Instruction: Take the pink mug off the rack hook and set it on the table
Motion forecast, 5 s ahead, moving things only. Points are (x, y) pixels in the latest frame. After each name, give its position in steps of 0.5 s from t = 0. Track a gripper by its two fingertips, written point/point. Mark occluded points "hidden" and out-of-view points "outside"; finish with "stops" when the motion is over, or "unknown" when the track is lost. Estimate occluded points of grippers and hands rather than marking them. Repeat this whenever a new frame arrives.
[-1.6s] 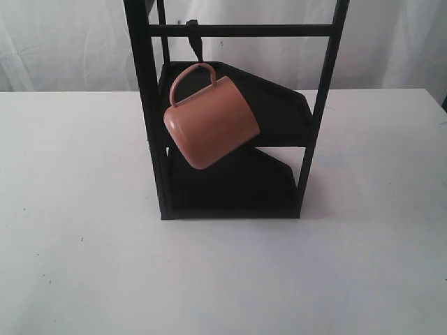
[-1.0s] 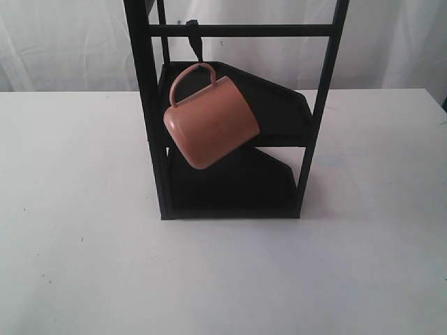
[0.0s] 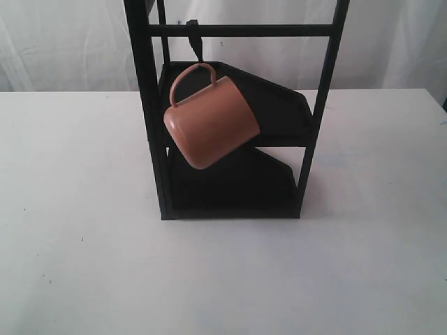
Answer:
pink mug: (210, 119) (210, 119) (210, 119) (210, 119) (210, 119) (209, 119) (207, 119) (203, 120) (201, 120) (202, 118) (204, 116)
robot's right gripper: outside (367, 227)/(367, 227) (294, 150)/(294, 150) (262, 147)/(279, 122) (251, 134)/(280, 102) (235, 121)/(263, 94) (216, 141)/(239, 112) (216, 137)/(235, 113) (209, 146)/(225, 123) (213, 140)/(223, 127) (217, 134)/(218, 132)

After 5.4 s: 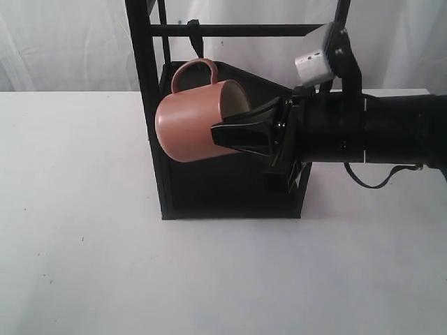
pink mug: (203, 114) (189, 105) (213, 136) (248, 132) (291, 180) (279, 232) (229, 253) (195, 264) (190, 263) (187, 262) (186, 261)
robot's right gripper: (215, 133)/(216, 131) (205, 124)/(206, 122) (237, 183)/(238, 180) (267, 100)/(269, 97) (305, 205)/(306, 202) (250, 263)/(253, 260) (178, 265)/(180, 262) (169, 277)/(171, 274) (166, 277)/(168, 275) (161, 276)/(167, 268) (157, 276)/(167, 265)

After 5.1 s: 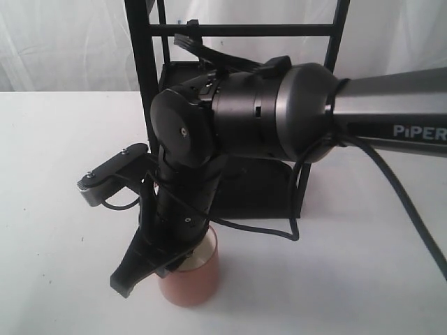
robot's right gripper: (155, 278)/(169, 262) (150, 279)/(175, 251) (182, 274)/(207, 240) (322, 222)/(341, 195) outside (443, 223)/(445, 223) outside outside outside outside outside

